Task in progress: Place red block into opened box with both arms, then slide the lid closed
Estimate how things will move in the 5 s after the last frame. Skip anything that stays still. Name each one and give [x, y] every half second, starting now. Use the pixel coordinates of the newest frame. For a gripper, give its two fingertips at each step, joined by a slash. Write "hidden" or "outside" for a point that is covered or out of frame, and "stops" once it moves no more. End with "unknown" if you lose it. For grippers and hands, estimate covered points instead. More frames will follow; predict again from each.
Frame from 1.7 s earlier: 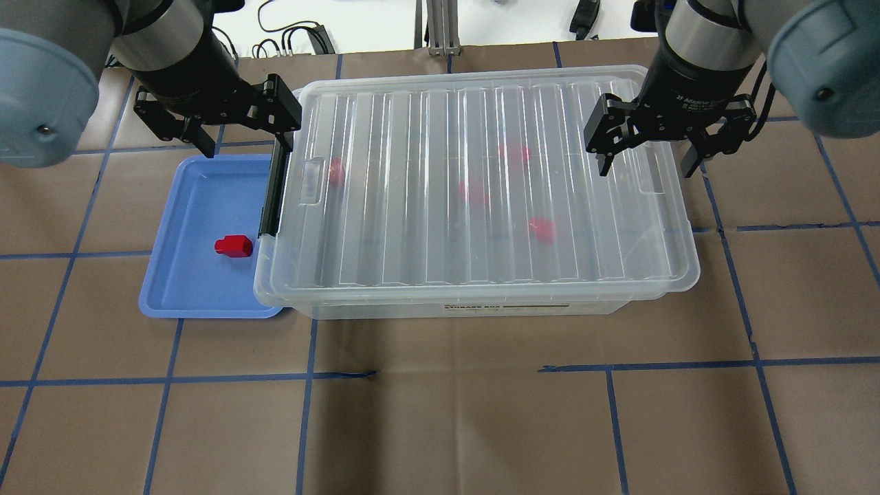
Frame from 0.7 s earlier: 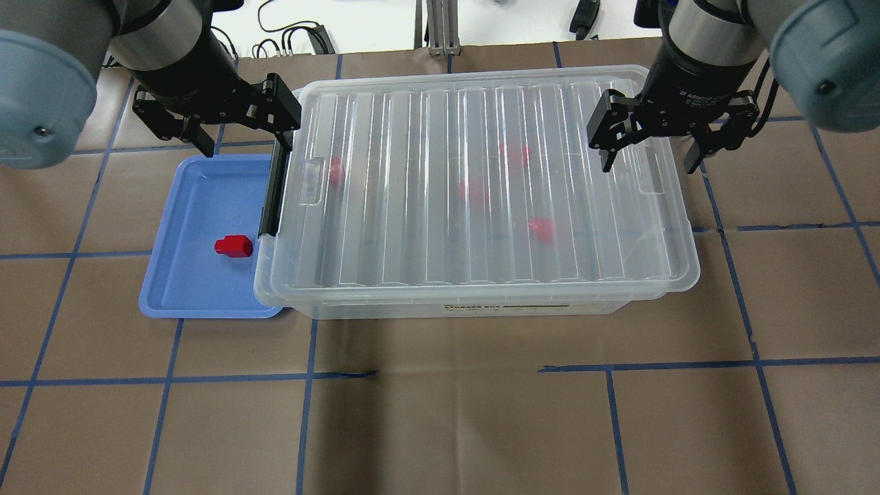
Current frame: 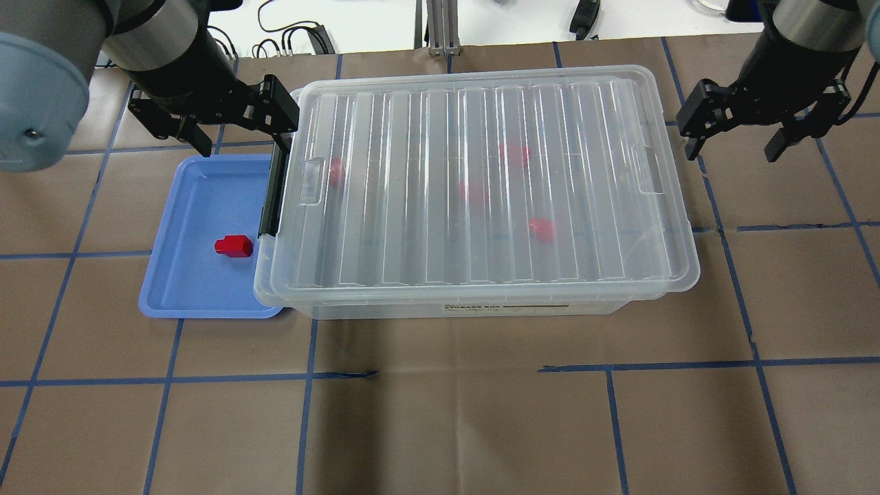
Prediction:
clear plastic lid: [480, 183] [480, 183] [480, 183] [481, 183] [487, 182] [514, 182] [559, 182] [598, 183] [613, 183] stops
robot's left gripper: [213, 150]/[285, 146] [212, 150]/[285, 146] [212, 149]/[285, 146] [213, 145]/[283, 149] [211, 136]/[270, 162] [185, 129]/[219, 174] [186, 137]/[187, 189] [202, 162]/[196, 210] [213, 190]/[205, 233] [232, 214]/[224, 254] [240, 230]/[235, 257]
robot's right gripper: [689, 155]/[763, 157] [695, 171]/[763, 175] [674, 191]/[737, 196] [663, 196]/[725, 201] [671, 191]/[731, 190] [699, 188]/[760, 186] [745, 192]/[808, 190] [790, 196]/[856, 196] [807, 198]/[875, 197] [822, 187]/outside [806, 139]/outside

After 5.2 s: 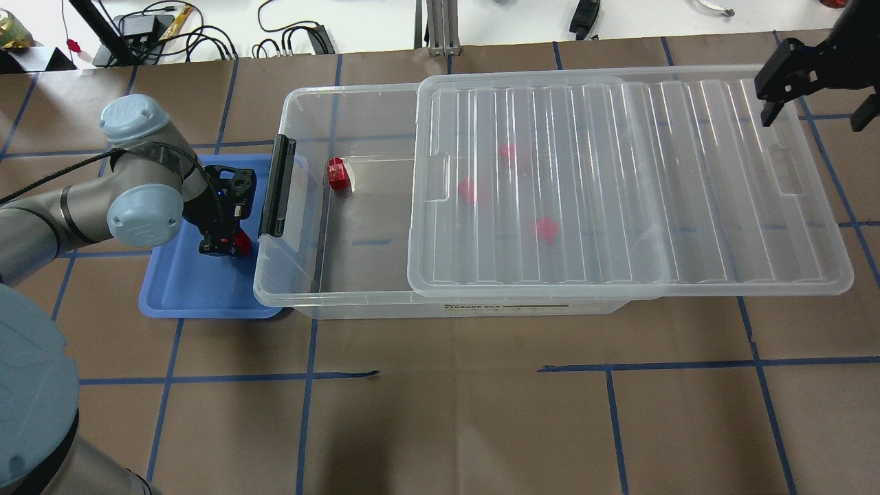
red block: [234, 243] [222, 222] [236, 203] [295, 198] [334, 212] [354, 226] stops
robot's left gripper: [241, 237]/[237, 254] [228, 224]/[226, 240] [235, 195]/[234, 213] [308, 191]/[310, 210] [347, 207]/[349, 223] [360, 219]/[362, 235] [354, 203]/[358, 241] [327, 177]/[333, 223] [289, 167]/[314, 214] [247, 166]/[309, 189] [230, 158]/[303, 155]
robot's right gripper: [767, 122]/[850, 126] [659, 127]/[741, 130] [627, 137]/[708, 140] [618, 138]/[699, 142] [618, 139]/[698, 143] [637, 130]/[715, 132] [697, 118]/[773, 122] [800, 122]/[872, 123] [848, 152]/outside [836, 177]/outside [813, 193]/[876, 198]

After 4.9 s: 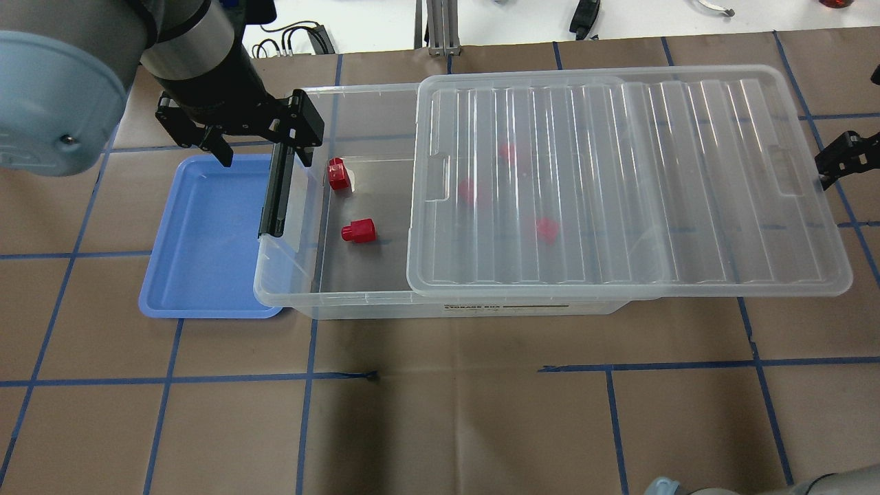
clear plastic lid: [617, 183] [586, 183] [550, 183] [516, 184] [495, 184] [482, 184] stops
robot's left gripper: [233, 161]/[306, 160] [222, 155]/[295, 150] [220, 155]/[294, 150] [220, 155]/[293, 150] [220, 155]/[293, 150] [220, 154]/[293, 150] stops
robot's right gripper: [821, 187]/outside [790, 197]/[853, 202] [757, 198]/[819, 203] [718, 203]/[780, 211] [692, 203]/[754, 211] [683, 202]/[745, 211] [679, 199]/[739, 208] [701, 160]/[768, 168] [666, 144]/[740, 148] [609, 163]/[684, 164] [605, 162]/[682, 163]

